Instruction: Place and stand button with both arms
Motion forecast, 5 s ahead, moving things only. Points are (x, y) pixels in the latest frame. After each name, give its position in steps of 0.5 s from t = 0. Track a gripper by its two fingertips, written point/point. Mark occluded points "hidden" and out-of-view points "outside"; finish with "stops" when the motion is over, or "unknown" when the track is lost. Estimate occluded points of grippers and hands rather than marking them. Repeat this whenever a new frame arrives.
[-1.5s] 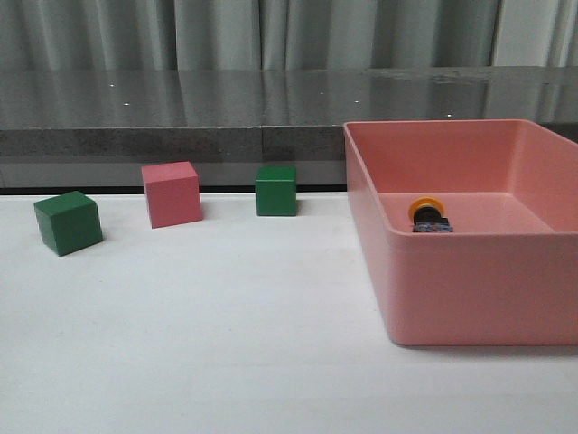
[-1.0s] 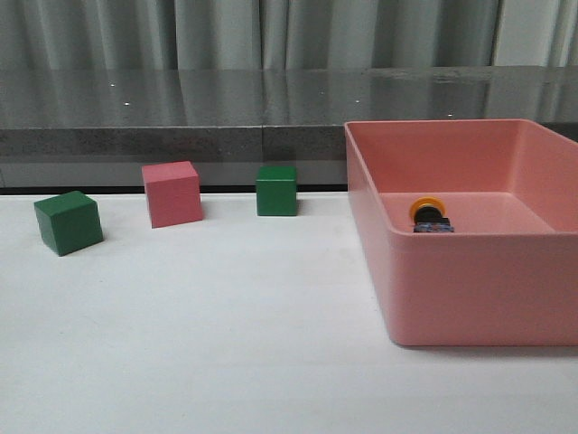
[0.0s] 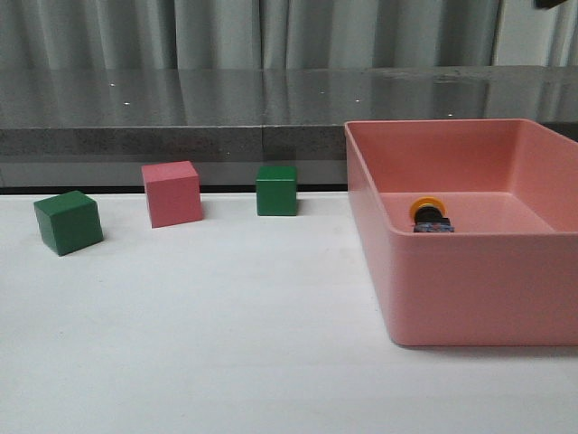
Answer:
yellow-capped push button: (430, 220) (433, 221) (435, 222) (437, 219) (360, 123) (240, 134) (216, 194) (191, 255) (182, 279) stops
robot's right gripper: (536, 2)/(536, 2) (441, 141)/(468, 143) (415, 204)/(473, 207) (426, 230)/(458, 232) (367, 75)/(395, 72) (210, 216)/(223, 200) (186, 283)/(199, 262) (179, 265)/(200, 239) outside outside outside

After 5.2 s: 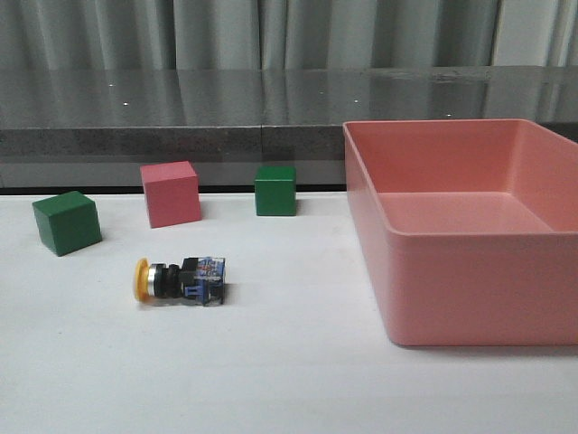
yellow-capped push button: (182, 279) (182, 279) (182, 279) (182, 279) (182, 279) (182, 280) (184, 269) (167, 212) (141, 207) (140, 250) (143, 262)
robot's left gripper: outside outside (15, 189)/(17, 189) (108, 144)/(108, 170) (148, 205)/(147, 234) (168, 262)/(164, 298) (176, 285)/(174, 302) (137, 194)/(129, 206) (121, 168)/(109, 188) (136, 228)/(120, 249) (139, 225)/(117, 255)

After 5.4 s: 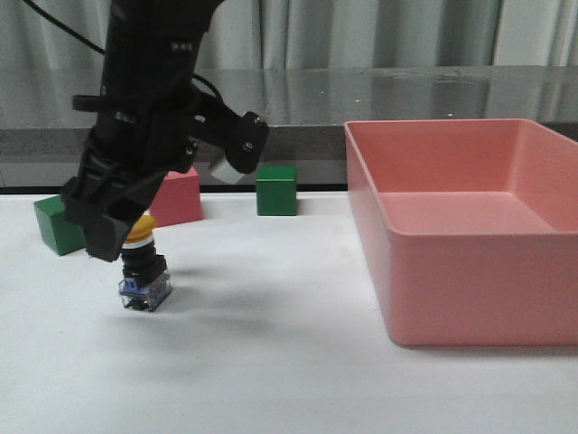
robot's left gripper: (136, 211)/(107, 250) outside outside outside stops

